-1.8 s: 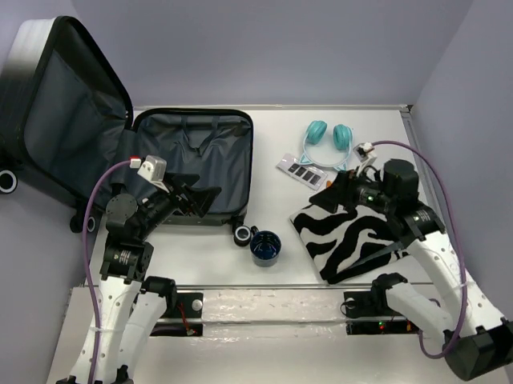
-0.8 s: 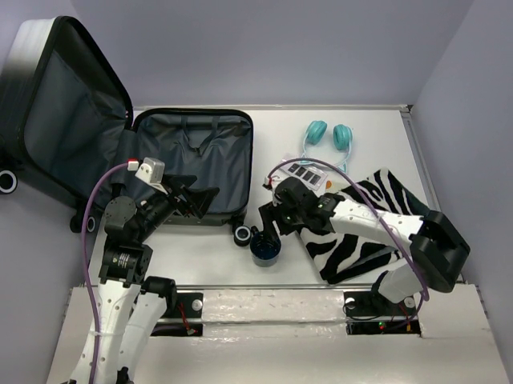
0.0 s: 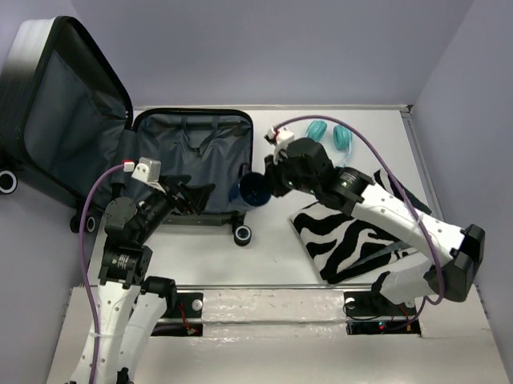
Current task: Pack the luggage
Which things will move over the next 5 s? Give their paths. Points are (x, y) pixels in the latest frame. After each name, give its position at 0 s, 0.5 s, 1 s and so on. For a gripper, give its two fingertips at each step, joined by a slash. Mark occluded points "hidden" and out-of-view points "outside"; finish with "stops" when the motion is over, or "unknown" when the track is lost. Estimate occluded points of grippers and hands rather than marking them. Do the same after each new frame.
dark blue mug: (250, 190) (199, 161) (196, 161) stops
teal cat-ear headphones: (327, 145) (327, 145) (327, 145) (327, 145) (327, 145) (323, 143) (299, 118) (211, 157) (168, 178) (162, 181) (162, 181)
clear packet with black rectangles: hidden (302, 172) (302, 172) (302, 172) (302, 172) (301, 174) (297, 182) stops
robot's left gripper: (190, 175)/(213, 182) (158, 178)/(184, 172) (158, 179)/(184, 173) (161, 178)/(187, 173) (164, 177)/(190, 174) stops
robot's right gripper: (260, 181)/(260, 181) (210, 153)/(210, 153) (200, 161)/(210, 156) (241, 133)/(248, 129) (344, 150)/(362, 154) (343, 154)/(343, 155) (319, 126)/(320, 126) (213, 157)/(214, 157) (178, 162)/(199, 157) (279, 140)/(300, 138) (297, 182)/(315, 177)

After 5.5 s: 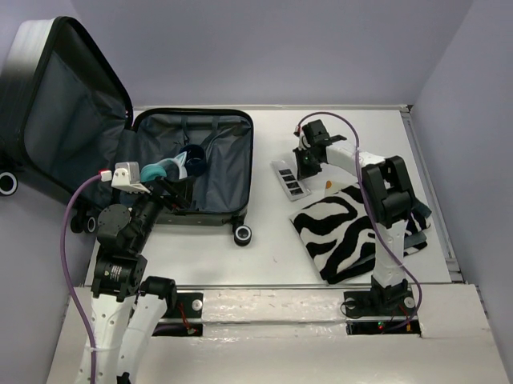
clear packet with black rectangles: (291, 179) (285, 153) (263, 158) (233, 182) (227, 186) stops
zebra-striped towel: (360, 226) (360, 226) (360, 226) (360, 226) (360, 226) (360, 226) (359, 226) (349, 224) (347, 222) stops
cream packet with orange dots: (341, 196) (341, 196) (341, 196) (341, 196) (341, 196) (341, 196) (340, 196) (330, 193) stops
robot's left gripper: (168, 176)/(194, 175) (168, 177)/(194, 175) (171, 176)/(196, 175) (226, 189)/(243, 193) (276, 225)/(298, 231) (290, 218)/(312, 224) (302, 221)/(304, 221) (290, 212)/(290, 212) (288, 208)/(288, 208) (290, 204)/(290, 204) (291, 203)/(291, 203)
robot's right gripper: (298, 179)/(298, 179) (297, 165)/(297, 165) (236, 140)/(244, 139) (317, 139)/(338, 145) (354, 150)/(380, 157) (353, 160)/(379, 165) (351, 170)/(376, 177) (378, 191)/(399, 208) (400, 206)/(415, 228) (390, 205)/(404, 226) (387, 204)/(395, 217)

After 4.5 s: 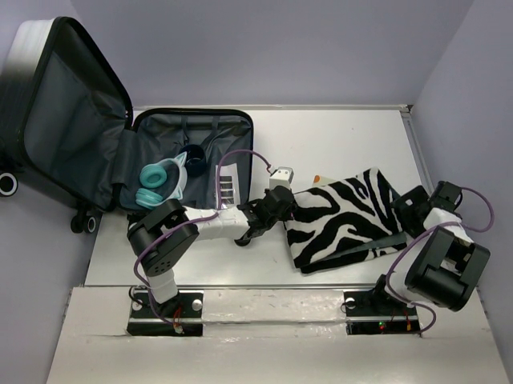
zebra-striped towel: (346, 222) (345, 220) (345, 221) (349, 204) (323, 171) (227, 143) (184, 151) (185, 160) stops
robot's left gripper: (290, 204)/(290, 205) (291, 203)/(291, 203) (292, 203)/(293, 203) (298, 193)/(298, 193) (283, 153)/(283, 153) (162, 99)/(162, 99) (127, 145)/(148, 126) (152, 142)/(180, 133) (178, 177)/(204, 181) (185, 179)/(211, 185) (185, 180)/(211, 187)
robot's right gripper: (390, 206)/(404, 227) (387, 204)/(395, 217) (388, 210)/(388, 211) (397, 185)/(398, 186) (381, 142)/(382, 143) (252, 95)/(253, 96) (216, 132)/(233, 138) (268, 116)/(275, 116) (315, 172)/(339, 172) (319, 180)/(342, 181) (326, 182)/(329, 183)

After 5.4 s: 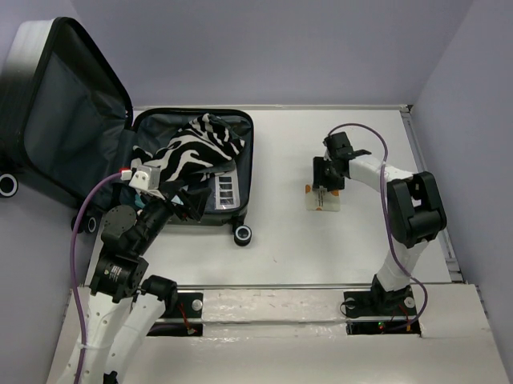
cream packet with orange dots: (322, 198) (322, 198) (319, 200) (306, 206) (302, 209) (302, 209) (303, 208) (304, 203) (307, 191) (272, 184) (220, 194)
robot's left gripper: (184, 180)/(210, 187) (186, 180)/(211, 187) (188, 181)/(213, 188) (188, 181)/(213, 188) (206, 183)/(222, 190) (265, 218)/(278, 222) (280, 214)/(294, 216) (292, 209)/(297, 210) (287, 211)/(292, 211) (212, 163)/(234, 159) (105, 205)/(124, 188)
robot's right gripper: (314, 189)/(329, 189) (314, 188)/(336, 183) (319, 192)/(337, 189) (321, 195)/(321, 195) (317, 203)/(317, 203) (309, 203)/(325, 203) (307, 200)/(320, 201) (302, 200)/(312, 201) (309, 195)/(309, 195) (253, 150)/(253, 150) (221, 168)/(239, 166)

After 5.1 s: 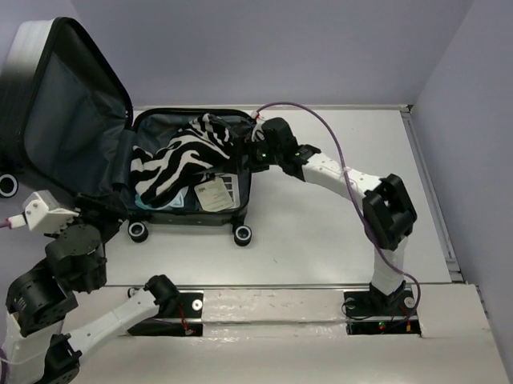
astronaut-print hard-shell suitcase: (120, 136) (120, 136) (120, 136) (120, 136) (121, 134) (139, 140) (167, 151) (194, 158) (218, 163) stops
robot's left gripper: (100, 207)/(118, 190) (111, 199)/(134, 181) (58, 211)/(76, 185) (49, 186)/(57, 174) (53, 178)/(53, 178) (79, 169)/(80, 168) (186, 175)/(202, 174) (193, 104)/(230, 96) (159, 74)/(185, 63) (134, 90)/(153, 76) (141, 85)/(160, 71)
robot's right gripper: (224, 170)/(242, 167) (249, 187)/(266, 178) (250, 193)/(264, 184) (249, 199)/(264, 191) (243, 196)/(256, 193) (245, 190)/(245, 190) (246, 188)/(247, 188) (275, 182)/(276, 182) (325, 148)/(342, 150) (291, 198)/(312, 189) (291, 197)/(303, 191)

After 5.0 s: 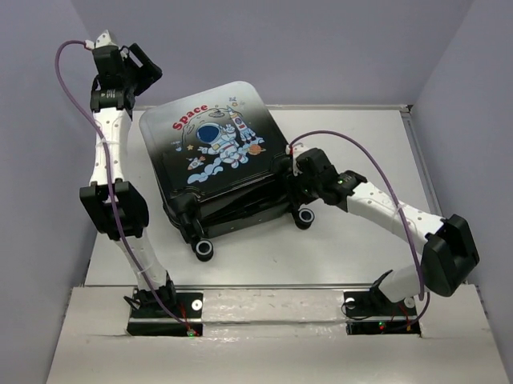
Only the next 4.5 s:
astronaut-print hard-shell suitcase: (221, 164) (224, 166) (229, 168) (232, 170) (234, 170) (240, 177) (250, 169) (255, 170) (260, 172) (264, 174)
robot's left gripper: (141, 84)/(159, 70) (143, 93)/(161, 78) (140, 92)/(159, 78) (150, 97)/(168, 84) (177, 110)/(192, 102) (176, 139)/(189, 131) (163, 188)/(176, 175) (187, 221)/(203, 212) (167, 171)/(181, 164) (184, 116)/(202, 105)
robot's right gripper: (290, 197)/(303, 190) (297, 172)/(312, 165) (307, 204)/(322, 199) (304, 198)/(328, 190) (267, 223)/(267, 223) (278, 217)/(278, 217) (305, 160)/(307, 160) (284, 111)/(304, 109) (321, 154)/(321, 154) (330, 199)/(330, 199)

